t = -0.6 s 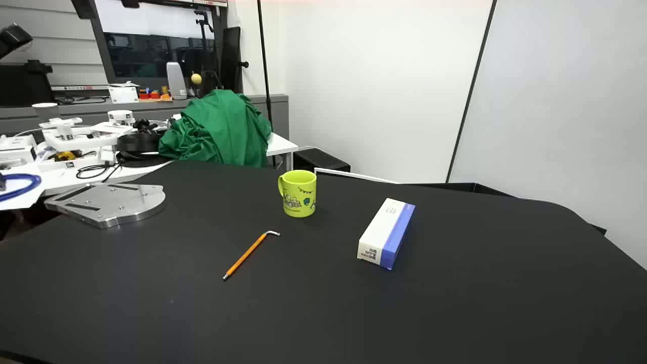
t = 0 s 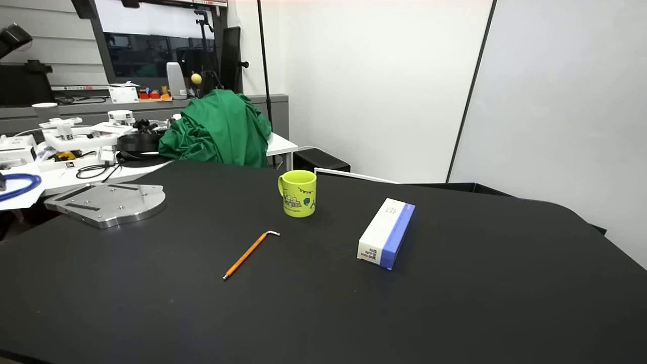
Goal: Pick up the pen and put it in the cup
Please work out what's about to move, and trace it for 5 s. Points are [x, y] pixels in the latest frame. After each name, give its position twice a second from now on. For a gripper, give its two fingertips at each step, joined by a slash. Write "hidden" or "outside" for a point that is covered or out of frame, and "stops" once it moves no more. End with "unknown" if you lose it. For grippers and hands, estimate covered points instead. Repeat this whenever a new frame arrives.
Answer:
black robot gripper: [86, 17]/[132, 7] [132, 68]/[178, 64] [179, 118]/[223, 120] [222, 167]/[266, 175] [221, 195]/[263, 205] [219, 224]/[261, 236] [218, 244]/[259, 257] [218, 251]/[258, 263] [224, 258]/[256, 267] [235, 262]/[246, 265] [237, 261]/[245, 263]

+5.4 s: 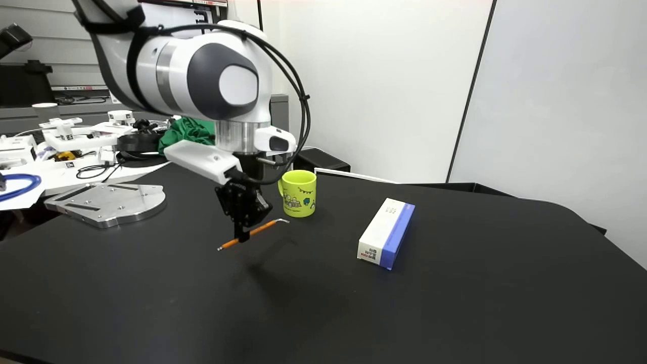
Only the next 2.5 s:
orange pen-like hex key: [253, 233] [259, 200] [265, 177] [274, 161] [282, 160] [286, 170]
black robot gripper: [239, 240]/[245, 242] [246, 201]/[251, 204] [252, 174]/[256, 177] [263, 157]/[266, 160] [271, 155]/[274, 158] [275, 164]/[278, 167]

